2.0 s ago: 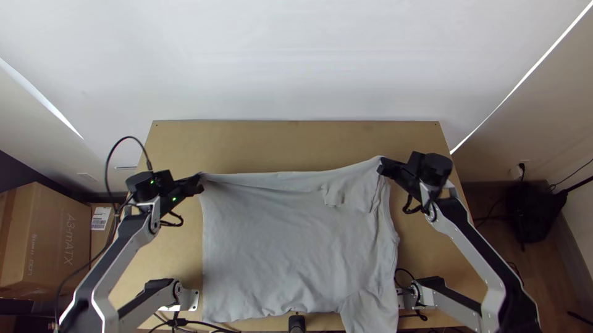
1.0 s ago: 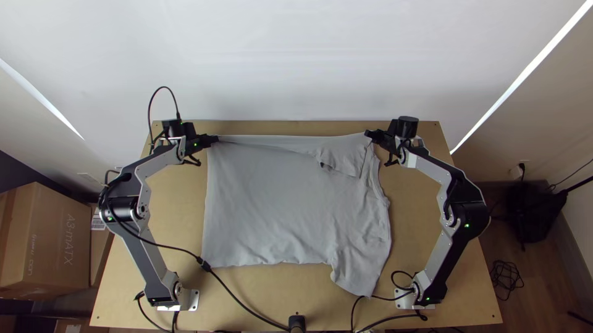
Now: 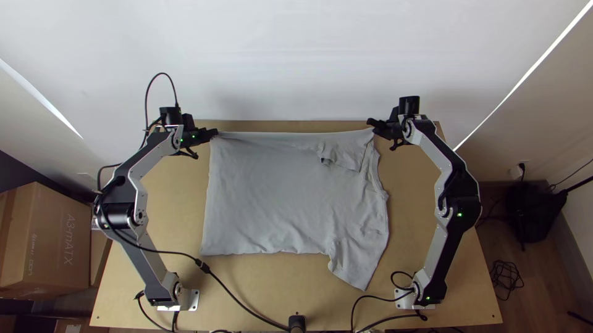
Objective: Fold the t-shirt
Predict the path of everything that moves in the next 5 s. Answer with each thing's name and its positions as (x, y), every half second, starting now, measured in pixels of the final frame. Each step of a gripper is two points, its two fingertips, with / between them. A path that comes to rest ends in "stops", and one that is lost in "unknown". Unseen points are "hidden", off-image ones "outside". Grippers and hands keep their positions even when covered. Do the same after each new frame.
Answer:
robot's left gripper: (202, 138)/(221, 133) (198, 151)/(217, 146) (197, 166)/(216, 160) (192, 172)/(211, 167) (180, 179)/(201, 175) (180, 184)/(201, 180) (183, 193)/(204, 190) (180, 234)/(200, 242) (190, 249)/(207, 261) (197, 245)/(214, 256) (188, 241)/(205, 250)
robot's right gripper: (365, 124)/(383, 133) (368, 136)/(388, 144) (368, 156)/(388, 164) (370, 163)/(390, 171) (387, 196)/(410, 205) (380, 236)/(403, 243) (373, 235)/(395, 241) (373, 235)/(396, 241) (383, 239)/(383, 239) (382, 238)/(384, 239) (380, 231)/(402, 239)

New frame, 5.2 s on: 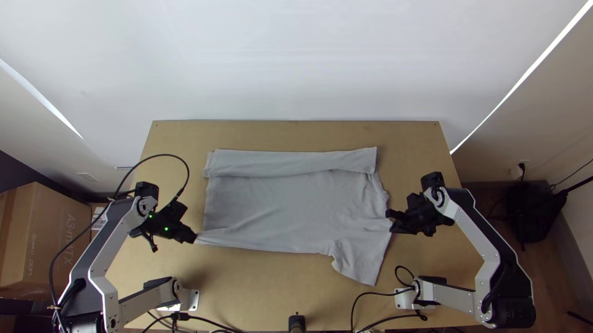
gray t-shirt: (298, 204) (297, 194) (295, 182) (294, 176) (294, 175) (294, 175) (294, 175) (294, 175) (294, 175) (282, 176) (244, 178)
robot's left gripper: (189, 234)/(206, 243) (198, 208)/(198, 208) (197, 173)/(199, 174) (199, 149)/(214, 153) (202, 152)/(218, 154) (197, 160)/(212, 160) (189, 170)/(201, 167) (196, 171)/(209, 170) (216, 171)/(231, 171) (206, 170)/(222, 169) (159, 171)/(174, 165)
robot's right gripper: (380, 227)/(399, 233) (386, 207)/(388, 208) (375, 170)/(394, 176) (377, 155)/(377, 155) (373, 155)/(375, 156) (373, 150)/(393, 159) (380, 138)/(398, 150) (390, 116)/(400, 134) (395, 113)/(405, 131) (395, 118)/(405, 135) (389, 127)/(399, 144)

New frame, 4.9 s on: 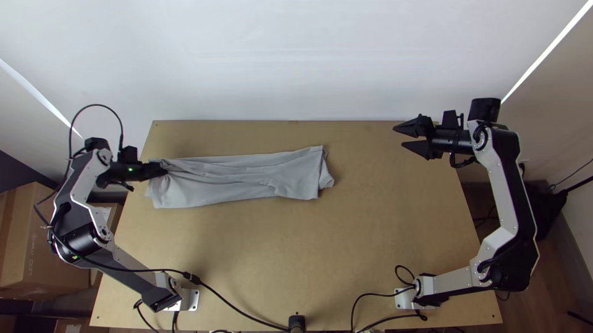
gray t-shirt: (240, 179) (258, 174) (275, 169) (284, 171) (289, 174) stops
robot's left gripper: (161, 175)/(177, 169) (188, 149)/(205, 147) (246, 139)/(264, 140) (286, 150)/(304, 152) (316, 164)/(335, 170) (297, 131)/(317, 133) (244, 111)/(265, 108) (214, 106)/(235, 100) (216, 109)/(237, 103) (216, 109)/(237, 103) (204, 106)/(225, 100)
robot's right gripper: (391, 126)/(401, 143) (389, 129)/(399, 146) (390, 134)/(400, 150) (389, 137)/(399, 154) (380, 149)/(392, 164) (344, 158)/(361, 167) (296, 168)/(314, 172) (305, 147)/(324, 151) (335, 135)/(353, 143) (328, 151)/(342, 159) (306, 157)/(321, 162)

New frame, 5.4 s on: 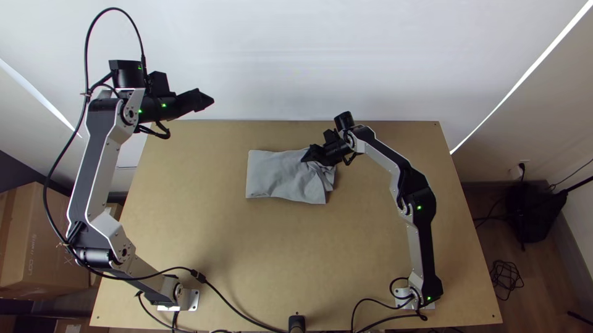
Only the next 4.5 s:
gray t-shirt: (290, 175) (318, 167) (346, 160) (373, 153) (390, 154) (406, 156) (420, 157) stops
robot's left gripper: (196, 108)/(217, 101) (193, 107)/(214, 100) (193, 107)/(214, 99) (193, 106)/(215, 99) (195, 107)/(216, 100) (181, 101)/(203, 95) (125, 98)/(157, 96) (80, 135)/(120, 135) (119, 187)/(152, 185) (158, 205)/(183, 201)
robot's right gripper: (297, 160)/(312, 165) (307, 159)/(322, 164) (347, 143)/(361, 152) (403, 134)/(414, 149) (453, 155)/(460, 175) (505, 135)/(521, 155) (541, 84)/(583, 99) (577, 145)/outside (467, 193)/(505, 191) (412, 195)/(435, 196)

